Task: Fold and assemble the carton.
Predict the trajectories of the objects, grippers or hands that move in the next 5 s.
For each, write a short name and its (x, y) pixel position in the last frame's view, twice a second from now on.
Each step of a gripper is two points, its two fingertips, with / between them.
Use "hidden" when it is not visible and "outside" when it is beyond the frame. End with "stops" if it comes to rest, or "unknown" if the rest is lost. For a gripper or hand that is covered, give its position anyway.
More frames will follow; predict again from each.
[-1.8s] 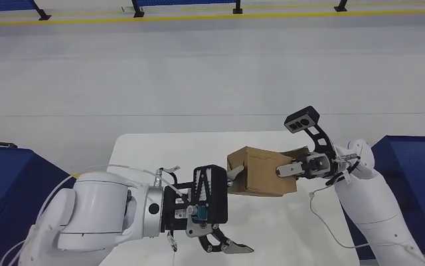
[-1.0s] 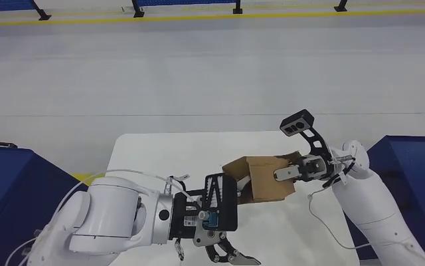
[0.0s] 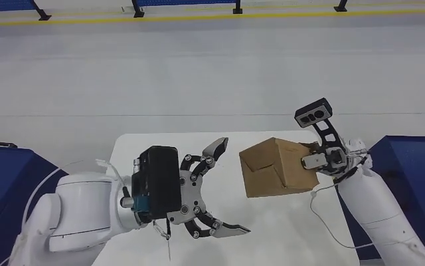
brown cardboard carton: (279, 168) (280, 169) (279, 172) (274, 185) (266, 195) (255, 204) stops
robot's left gripper: (235, 145)/(250, 242) (215, 141)/(228, 237) (234, 157)/(246, 249) (242, 163)/(251, 251) (242, 163)/(251, 251) (242, 163)/(251, 251) (242, 163)/(251, 251) (242, 163)/(251, 251) (240, 152)/(254, 213) (232, 172)/(243, 220) (243, 189)/(259, 238)
robot's right gripper: (302, 164)/(301, 164) (281, 168)/(281, 168) (273, 183)/(273, 183) (272, 195)/(272, 194) (265, 210)/(265, 209) (256, 220)/(257, 211) (261, 208)/(278, 180) (276, 175)/(291, 168) (266, 172)/(269, 158) (253, 182)/(262, 161) (258, 178)/(268, 154)

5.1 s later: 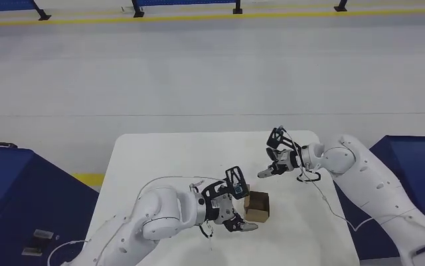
brown cardboard carton: (256, 205) (256, 205) (256, 205) (256, 204) (239, 198) (233, 197) stops
robot's left gripper: (242, 184)/(259, 234) (239, 193)/(268, 229) (242, 195)/(261, 215) (246, 195)/(250, 199) (230, 183)/(230, 183) (222, 171)/(239, 190) (215, 183)/(249, 210) (214, 207)/(245, 225) (202, 213)/(237, 209) (200, 203)/(234, 200) (200, 202)/(234, 199)
robot's right gripper: (258, 178)/(268, 154) (260, 177)/(272, 154) (260, 177)/(271, 154) (260, 175)/(271, 152) (258, 176)/(269, 154) (255, 179)/(265, 157) (252, 184)/(265, 164) (249, 183)/(264, 167) (242, 191)/(260, 172) (239, 193)/(257, 174) (236, 197)/(256, 177)

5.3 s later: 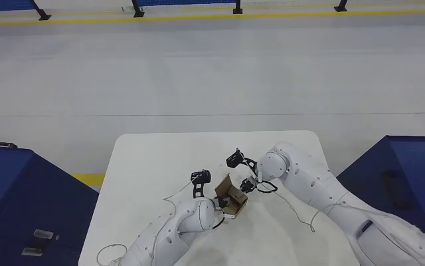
robot's left gripper: (199, 203)/(233, 199) (200, 202)/(234, 198) (191, 202)/(228, 199) (175, 174)/(212, 172) (189, 176)/(225, 179) (192, 178)/(229, 182) (202, 184)/(238, 191) (210, 191)/(246, 200) (219, 191)/(250, 201) (229, 186)/(265, 199) (214, 179)/(242, 172)
robot's right gripper: (235, 197)/(255, 177) (234, 195)/(254, 175) (239, 190)/(256, 170) (258, 212)/(270, 188) (252, 213)/(266, 188) (250, 213)/(265, 189) (251, 213)/(266, 189) (252, 213)/(266, 189) (253, 213)/(267, 190) stops

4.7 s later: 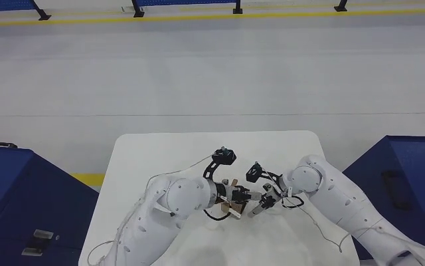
robot's left gripper: (230, 188)/(265, 196) (217, 183)/(241, 177) (223, 186)/(235, 185) (226, 188)/(236, 189) (230, 190)/(242, 191) (233, 191)/(244, 194) (236, 195)/(250, 200) (240, 197)/(254, 202) (240, 198)/(255, 201) (239, 199)/(254, 201) (237, 198)/(249, 200)

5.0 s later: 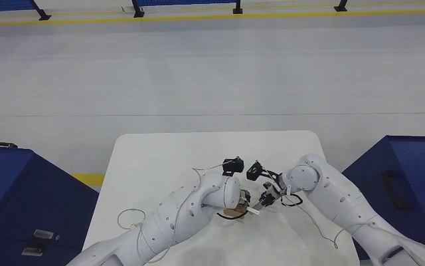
robot's left gripper: (237, 198)/(249, 200) (237, 197)/(252, 200) (231, 188)/(260, 191) (240, 191)/(279, 194) (217, 191)/(254, 189) (213, 197)/(246, 195) (218, 195)/(245, 193) (227, 195)/(250, 195) (232, 194)/(249, 195) (239, 192)/(257, 193) (239, 190)/(257, 191)

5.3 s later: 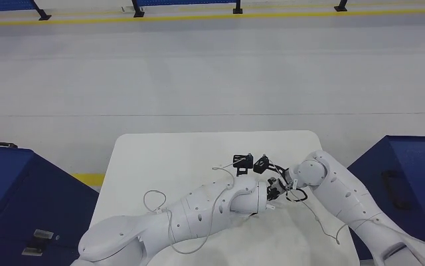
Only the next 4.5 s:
robot's left gripper: (239, 190)/(257, 191) (255, 185)/(255, 185) (255, 185)/(255, 185) (241, 185)/(273, 191) (236, 177)/(262, 181) (240, 186)/(258, 188) (241, 186)/(257, 188) (241, 186)/(257, 188) (242, 180)/(263, 183) (234, 183)/(274, 188)
robot's right gripper: (257, 205)/(272, 186) (259, 202)/(274, 184) (259, 202)/(274, 184) (255, 207)/(270, 189) (264, 191)/(278, 173) stops

